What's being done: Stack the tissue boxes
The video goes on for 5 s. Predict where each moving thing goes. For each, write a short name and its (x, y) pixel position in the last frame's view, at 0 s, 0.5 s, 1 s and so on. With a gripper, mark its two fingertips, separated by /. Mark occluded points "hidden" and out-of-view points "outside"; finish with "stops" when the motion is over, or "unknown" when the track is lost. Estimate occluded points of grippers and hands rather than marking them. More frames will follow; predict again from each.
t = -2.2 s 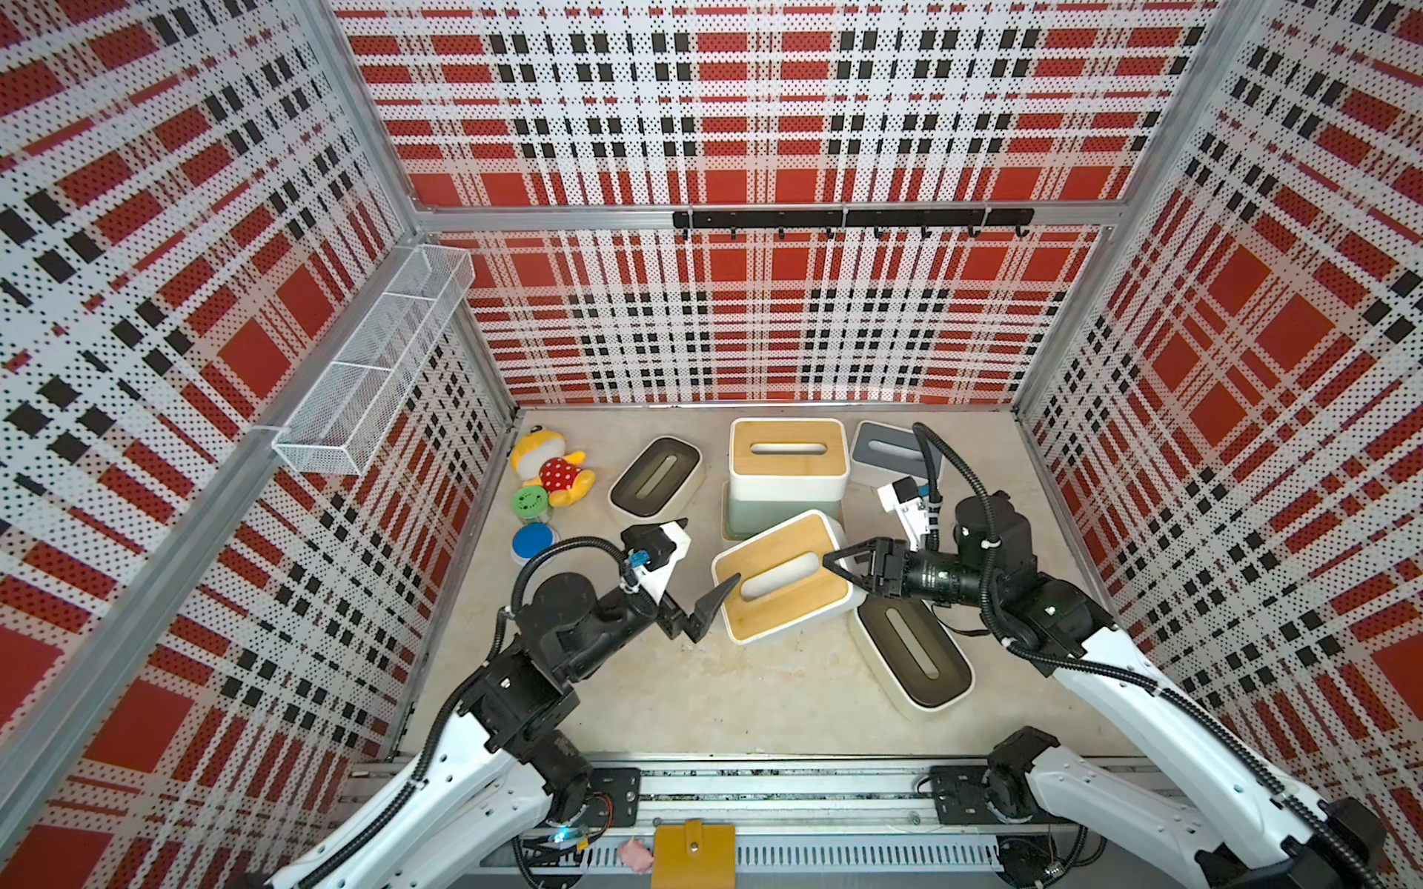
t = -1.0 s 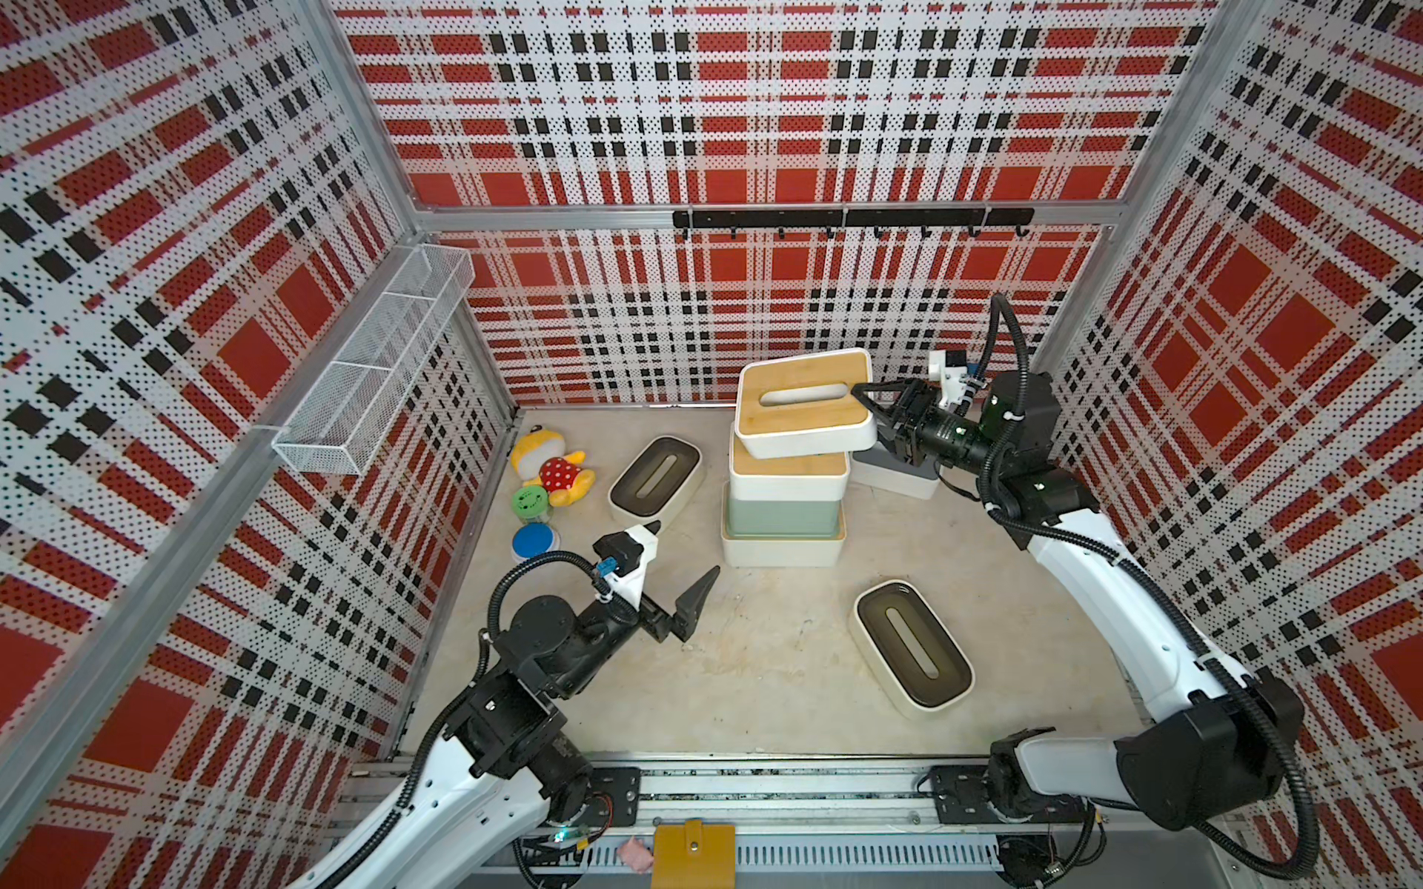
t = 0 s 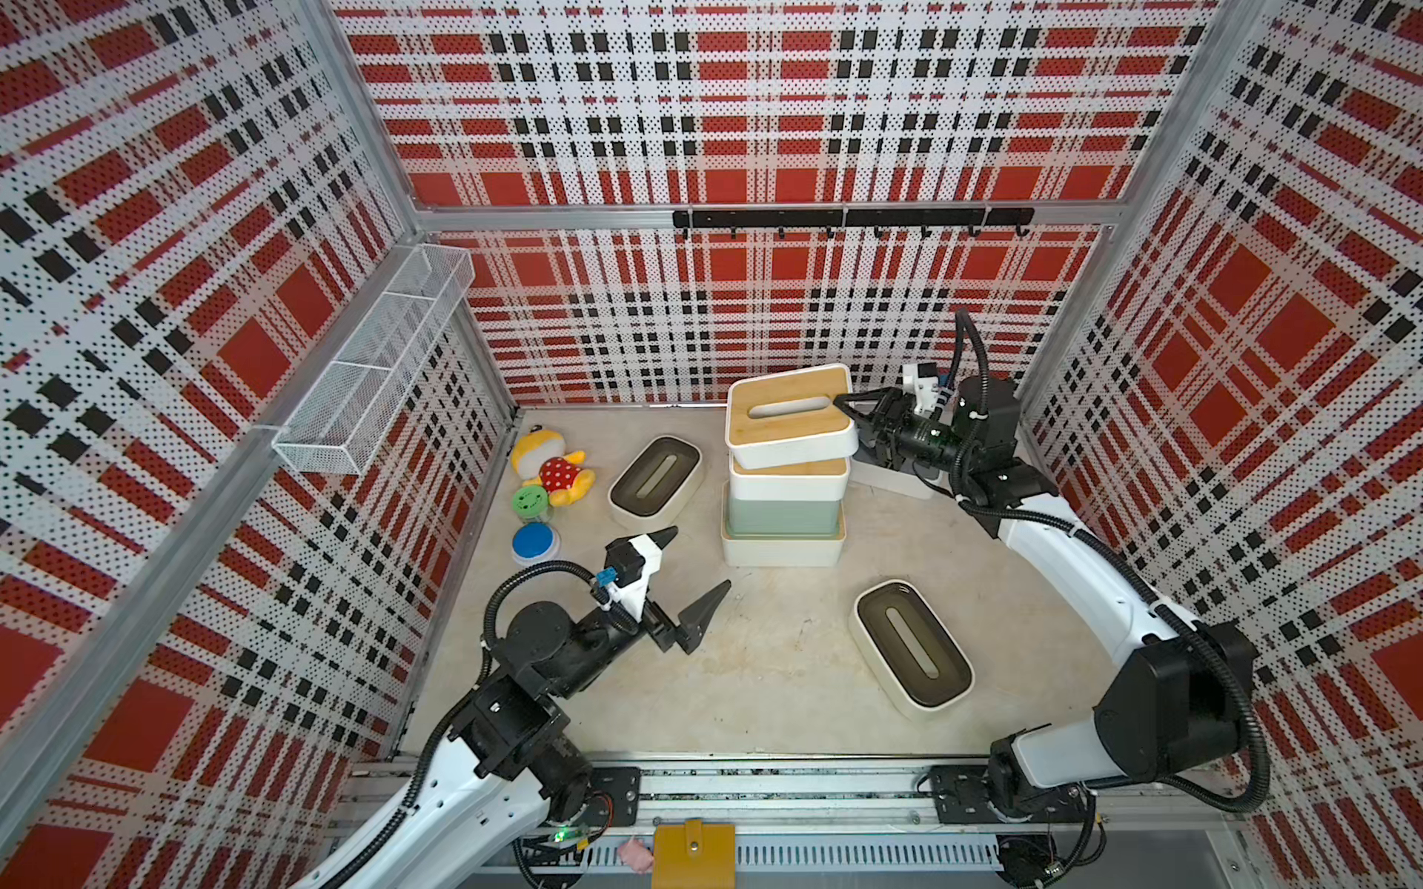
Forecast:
robot's left gripper: (678, 529)/(729, 580) (678, 529)/(729, 580) (678, 529)/(729, 580) (680, 529)/(731, 581) (684, 530)/(733, 582) (686, 532)/(735, 583) (668, 525)/(721, 571) (646, 436)/(687, 435) (707, 419)/(729, 392) (713, 436)/(736, 405) (728, 435)/(744, 402)
robot's right gripper: (835, 400)/(841, 424) (833, 403)/(839, 427) (833, 403)/(838, 428) (832, 405)/(840, 435) (837, 410)/(848, 441) (840, 412)/(854, 446) (848, 398)/(865, 433) (857, 389)/(878, 421) (846, 392)/(868, 424) (836, 396)/(857, 429) (832, 391)/(853, 423)

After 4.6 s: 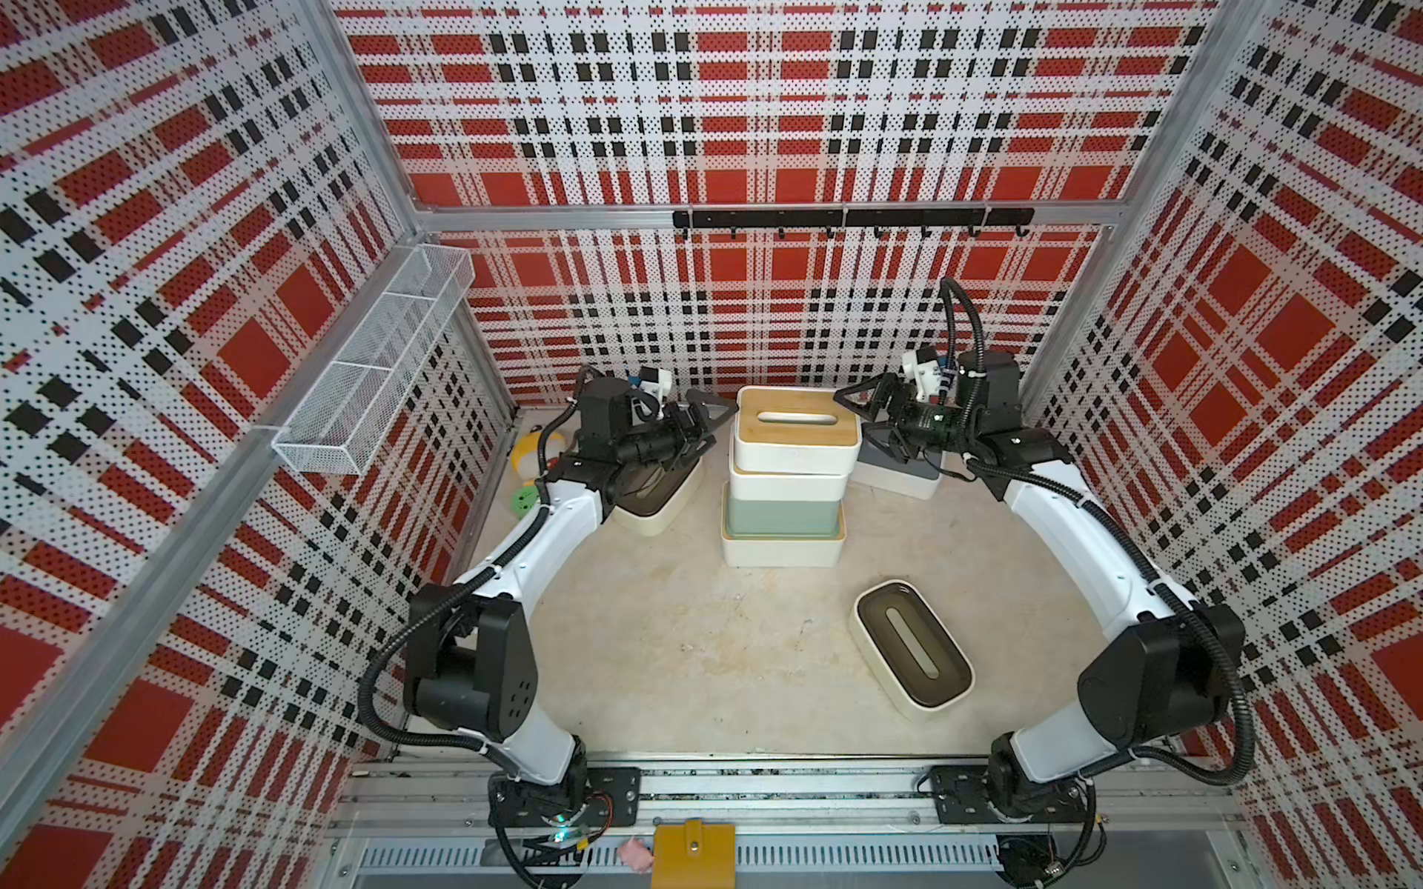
robot's left gripper: (715, 438)/(736, 406) (729, 435)/(745, 402) (729, 435)/(744, 402) (729, 435)/(744, 402) (683, 411)/(697, 379) (628, 441)/(666, 432) (655, 514)/(700, 530) (651, 499)/(697, 518) stops
robot's right gripper: (835, 396)/(856, 429) (831, 390)/(852, 423) (827, 391)/(849, 424) (828, 391)/(849, 424) (880, 382)/(906, 419) (917, 422)/(946, 470) (909, 455)/(925, 500) (904, 446)/(909, 487) (909, 451)/(910, 488) stops

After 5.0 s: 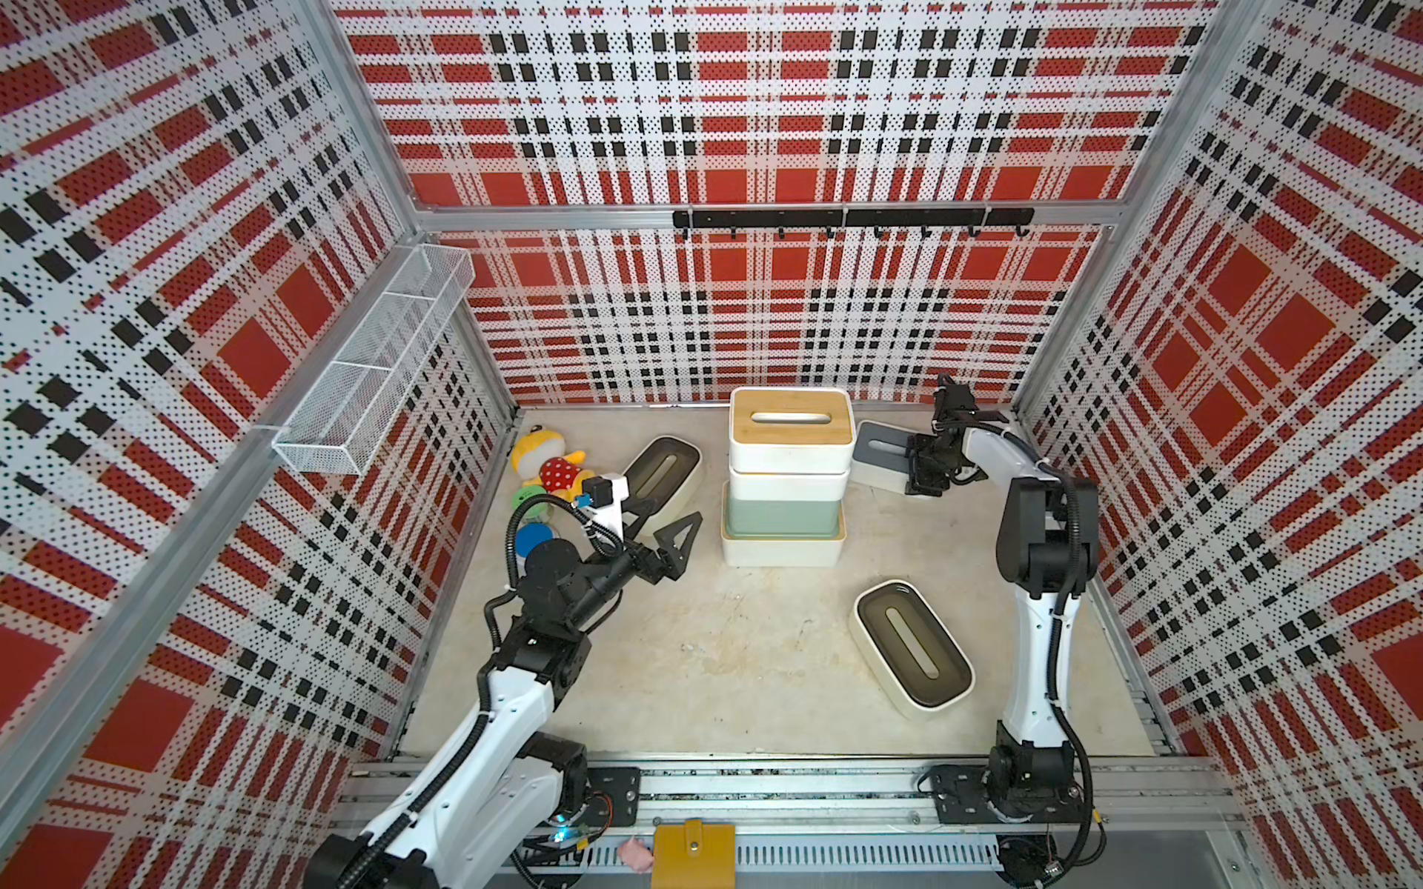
white tissue box with grey lid: (896, 458) (896, 456) (908, 464) (930, 469) (943, 496) (932, 533) (909, 549) stops
robot's left gripper: (653, 499)/(697, 515) (654, 499)/(698, 515) (654, 499)/(697, 514) (655, 499)/(697, 512) (680, 506)/(719, 522) (772, 562)/(812, 579) (821, 583)/(864, 600) (844, 575)/(883, 589) (849, 577)/(881, 587) stops
robot's right gripper: (910, 460)/(910, 492) (909, 464)/(909, 489) (922, 474)/(922, 500) (944, 471)/(944, 499) (958, 503)/(961, 533) (949, 536)/(955, 567) (926, 548)/(934, 578) stops

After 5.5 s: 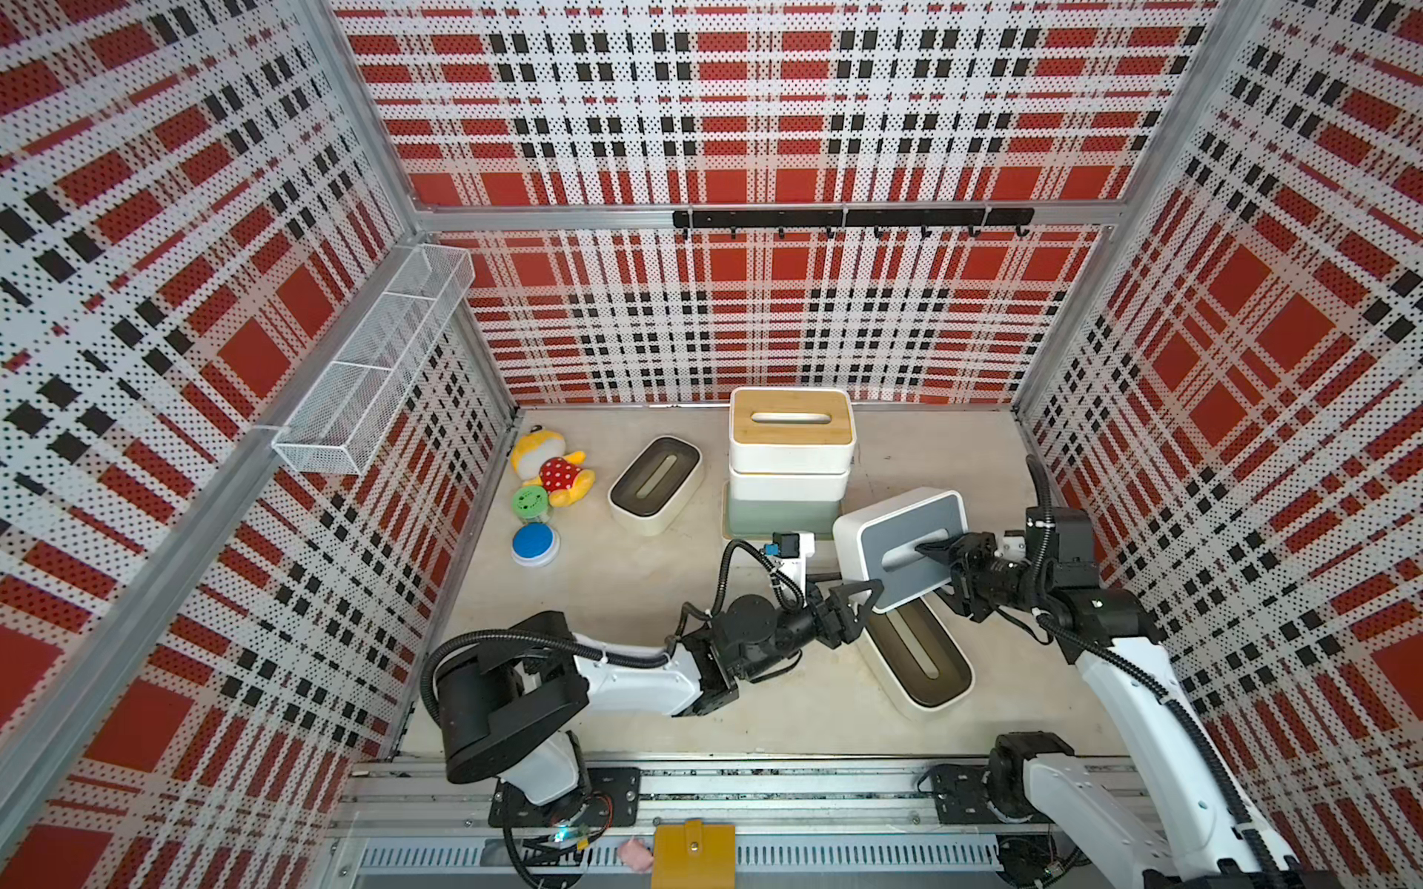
white tissue box with grey lid: (900, 547) (899, 548) (898, 546) (871, 513) (826, 460) (780, 407) (756, 384) (760, 382) (776, 388) (788, 392) (788, 393)
robot's left gripper: (854, 577)/(882, 586) (853, 578)/(878, 587) (855, 577)/(878, 582) (849, 565)/(871, 571) (814, 559)/(840, 567) (726, 450)/(750, 447) (703, 419)/(713, 398) (709, 412)/(711, 384) (722, 418)/(724, 390) (735, 417)/(737, 389) (735, 417)/(737, 387)
robot's right gripper: (919, 547)/(925, 577) (916, 547)/(922, 578) (917, 536)/(925, 575) (931, 517)/(948, 566) (959, 468)/(982, 494) (956, 424)/(976, 444) (940, 396)/(957, 415) (916, 404)/(938, 418) (907, 420)/(926, 433) (903, 428)/(922, 442) (902, 429)/(920, 445)

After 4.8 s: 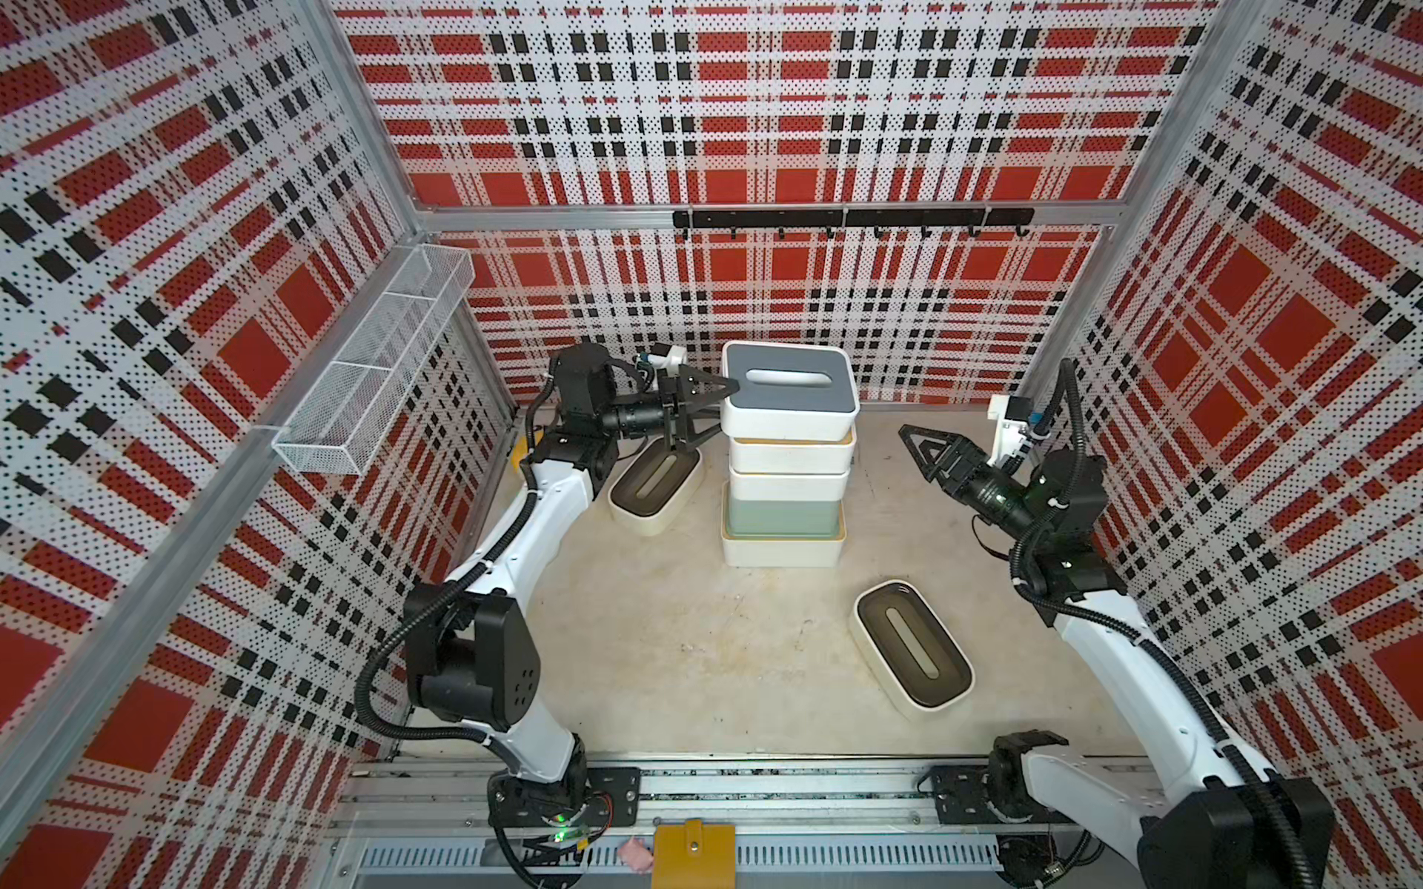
robot's left gripper: (736, 416)/(737, 387) (735, 421)/(737, 389) (731, 424)/(734, 391) (730, 426)/(732, 382) (725, 430)/(729, 386) (722, 440)/(729, 396) (688, 448)/(701, 406) (638, 473)/(671, 436) (600, 466)/(639, 434) (614, 442)/(645, 409) (667, 402)/(696, 368)
robot's right gripper: (902, 429)/(920, 444) (898, 432)/(915, 448) (895, 433)/(912, 449) (894, 434)/(912, 450) (894, 434)/(912, 450) (894, 434)/(912, 450) (894, 426)/(912, 443) (898, 413)/(918, 429) (898, 417)/(923, 435) (919, 380)/(947, 401) (849, 358)/(878, 375)

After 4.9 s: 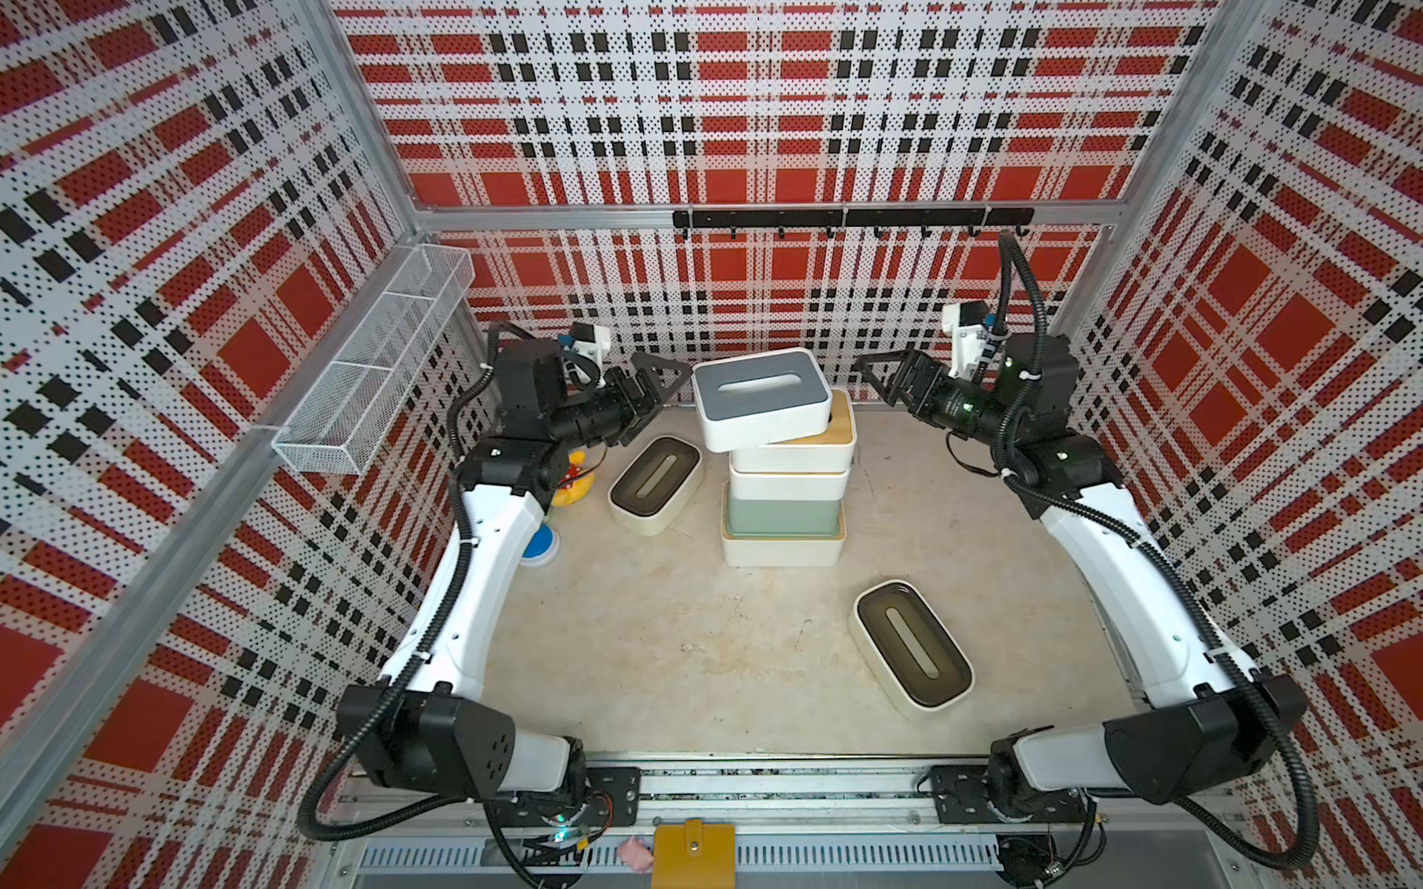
white tissue box with grey lid: (763, 400) (764, 400) (765, 400) (770, 400) (778, 399) (785, 399) (792, 400) stops
robot's left gripper: (661, 403)/(689, 370) (682, 400)/(715, 368) (695, 395)/(728, 364) (701, 392)/(735, 362) (717, 382)/(752, 354) (729, 381)/(766, 355) (731, 384)/(770, 359) (733, 388)/(772, 363) (733, 386)/(773, 361) (726, 388)/(764, 361) (657, 442)/(686, 413)
robot's right gripper: (861, 360)/(891, 379) (810, 369)/(838, 385) (805, 368)/(831, 384) (801, 380)/(826, 397) (815, 380)/(841, 397) (825, 377)/(852, 395) (828, 378)/(854, 397) (830, 379)/(857, 398) (830, 379)/(857, 399) (834, 383)/(863, 403) (890, 398)/(913, 420)

